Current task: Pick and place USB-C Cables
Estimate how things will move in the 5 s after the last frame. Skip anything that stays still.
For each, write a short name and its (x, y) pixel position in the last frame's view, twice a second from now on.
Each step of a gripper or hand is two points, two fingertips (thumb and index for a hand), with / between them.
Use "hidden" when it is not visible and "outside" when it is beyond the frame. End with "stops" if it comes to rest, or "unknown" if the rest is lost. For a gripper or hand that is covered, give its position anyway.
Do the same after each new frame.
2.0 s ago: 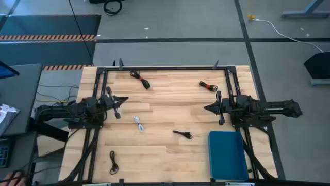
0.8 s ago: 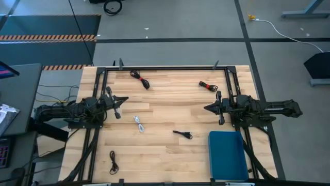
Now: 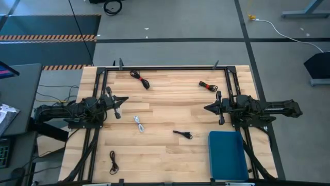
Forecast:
robot's left gripper: (128, 98)/(128, 98) (128, 98)/(128, 98) (129, 99)/(129, 100) (126, 94)/(126, 95) (123, 91)/(123, 93) (124, 88)/(125, 92) (135, 81)/(137, 85) (138, 82)/(140, 86) stops
robot's right gripper: (204, 108)/(204, 107) (204, 108)/(204, 107) (204, 108)/(204, 107) (205, 106)/(205, 106) (207, 103)/(207, 103) (206, 95)/(206, 89) (194, 89)/(197, 84) (198, 85)/(201, 80) (204, 87)/(206, 81) (206, 88)/(209, 83) (204, 92)/(206, 87)

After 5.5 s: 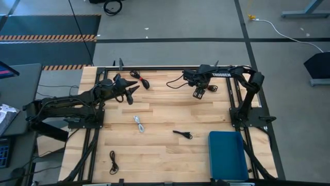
black coiled cable with red tie: (140, 80) (140, 80) (140, 80) (140, 80) (140, 80) (140, 80) (140, 80) (140, 80) (139, 80) (145, 81) (161, 79)
human hand: outside outside outside (124, 185)/(125, 180) (127, 185)/(128, 179) (130, 185)/(131, 178) (130, 185)/(129, 174) (132, 184)/(133, 171) (131, 184)/(131, 173) (130, 185)/(130, 177) outside
robot's left gripper: (138, 82)/(140, 86) (138, 82)/(140, 86) (134, 78)/(137, 81) (140, 77)/(141, 81) (144, 79)/(143, 83) (147, 78)/(146, 83) (145, 80)/(144, 84) (145, 77)/(144, 85) (145, 81)/(144, 86) (145, 80)/(145, 81) (163, 79)/(163, 80)
robot's right gripper: (202, 91)/(204, 86) (202, 89)/(204, 84) (197, 88)/(199, 83) (193, 93)/(195, 87) (195, 100)/(196, 93) (198, 106)/(199, 99) (198, 108)/(199, 101) (198, 108)/(199, 101) (198, 109)/(199, 102) (197, 108)/(198, 101) (185, 105)/(187, 98)

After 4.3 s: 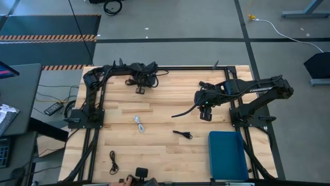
black coiled cable with red tie: (138, 82) (154, 80) (166, 89) (171, 99) (172, 103) (178, 109) (199, 127) (221, 146) (233, 156) (232, 159) (228, 159)
robot's left gripper: (143, 83)/(143, 84) (155, 78)/(156, 79) (171, 88)/(171, 90) (175, 97)/(175, 98) (175, 101)/(175, 102) (172, 100)/(171, 108) (159, 94)/(159, 103) (159, 94)/(160, 102) (163, 100)/(163, 107) (163, 103)/(163, 110) (162, 106)/(161, 114)
robot's right gripper: (198, 109)/(199, 102) (189, 107)/(190, 100) (180, 100)/(183, 93) (176, 101)/(179, 93) (171, 103)/(174, 95) (175, 100)/(175, 99) (188, 116)/(188, 115) (214, 131)/(214, 130) (227, 141)/(228, 141) (226, 144)/(227, 144) (225, 146)/(230, 144)

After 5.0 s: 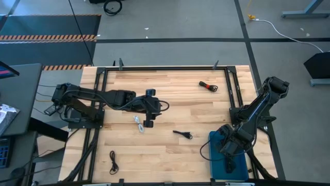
white coiled cable: (139, 124) (139, 124) (139, 124) (139, 124) (139, 124) (150, 124) (165, 124) (180, 125) (181, 125) (180, 120) hidden
robot's left gripper: (162, 106)/(161, 114) (153, 106)/(152, 113) (140, 113)/(137, 119) (141, 119)/(136, 126) (142, 117)/(137, 125) (140, 119)/(139, 122) (161, 117)/(161, 118) (179, 123)/(179, 124) (180, 123)/(180, 125) (178, 114)/(177, 119) (172, 106)/(172, 113)
robot's right gripper: (225, 146)/(230, 144) (210, 142)/(215, 137) (199, 147)/(200, 139) (195, 146)/(196, 137) (194, 146)/(195, 137) (194, 145)/(194, 137) (190, 140)/(191, 131) (186, 134)/(188, 125) (181, 131)/(182, 122) (183, 124)/(184, 123) (190, 125)/(190, 124)

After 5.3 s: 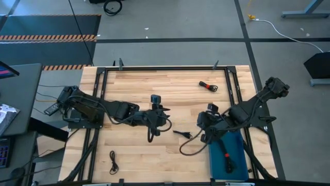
white coiled cable: hidden (222, 141) (230, 153) (228, 155) (218, 157) stops
robot's left gripper: (170, 109)/(169, 115) (163, 108)/(163, 114) (162, 110)/(162, 116) (163, 116)/(163, 122) (167, 117)/(168, 122) (175, 120)/(174, 125) (177, 121)/(177, 127) (179, 123)/(178, 132) (180, 124)/(179, 132) (181, 120)/(181, 128) (183, 121)/(182, 129)
robot's right gripper: (198, 125)/(198, 124) (219, 137)/(220, 136) (226, 148)/(227, 148) (224, 149)/(227, 147) (222, 149)/(227, 144) (206, 147)/(209, 139) (194, 146)/(194, 136) (193, 129)/(196, 119) (183, 127)/(186, 117) (183, 134)/(184, 123) (184, 136)/(185, 125)

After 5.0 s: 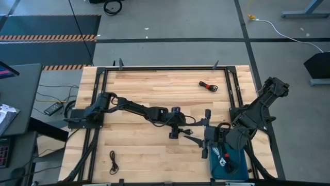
small black bundled cable: (184, 131) (184, 131) (184, 131) (184, 131) (183, 131) (183, 132) (183, 131) (183, 129) (183, 126) (183, 123) (181, 127)
robot's left gripper: (183, 121)/(182, 129) (181, 122)/(181, 130) (181, 121)/(181, 129) (181, 121)/(181, 129) (181, 123)/(180, 131) (180, 127)/(179, 134) (178, 127)/(178, 133) (180, 127)/(180, 131) (181, 126)/(181, 127) (178, 123)/(178, 124) (176, 125)/(176, 127)
robot's right gripper: (184, 136)/(185, 125) (184, 140)/(184, 130) (184, 141)/(184, 130) (183, 141)/(184, 131) (184, 142)/(184, 131) (184, 141)/(184, 131) (184, 139)/(184, 128) (184, 139)/(184, 128) (186, 137)/(187, 128) (190, 134)/(191, 126) (189, 131)/(190, 123)

